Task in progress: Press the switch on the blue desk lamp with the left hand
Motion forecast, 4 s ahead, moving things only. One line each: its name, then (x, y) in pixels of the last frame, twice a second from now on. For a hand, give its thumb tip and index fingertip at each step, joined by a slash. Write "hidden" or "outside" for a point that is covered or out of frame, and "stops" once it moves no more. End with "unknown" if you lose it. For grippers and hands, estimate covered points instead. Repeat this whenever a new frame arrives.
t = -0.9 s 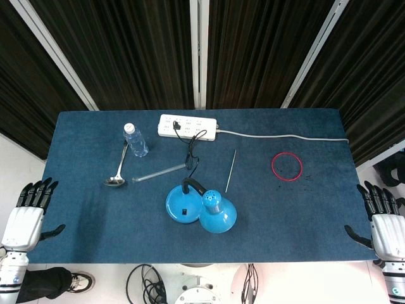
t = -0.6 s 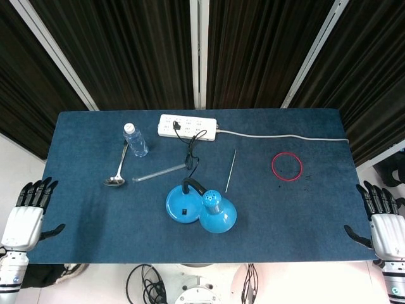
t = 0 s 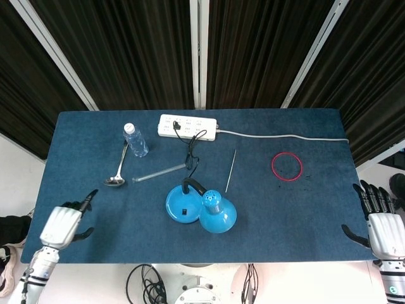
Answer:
left robot hand: (94, 229)/(97, 190) (129, 231)/(144, 202) (149, 234)/(168, 209) (157, 235)/(177, 211) (161, 235)/(183, 211) (163, 235)/(184, 211) (162, 235)/(183, 212) (137, 219)/(150, 193) (123, 211)/(132, 183)
right robot hand: (342, 225)/(354, 184) (343, 225)/(355, 184) (345, 224)/(357, 184) (346, 224)/(359, 184) (348, 224)/(361, 184) (349, 224)/(363, 184) stops

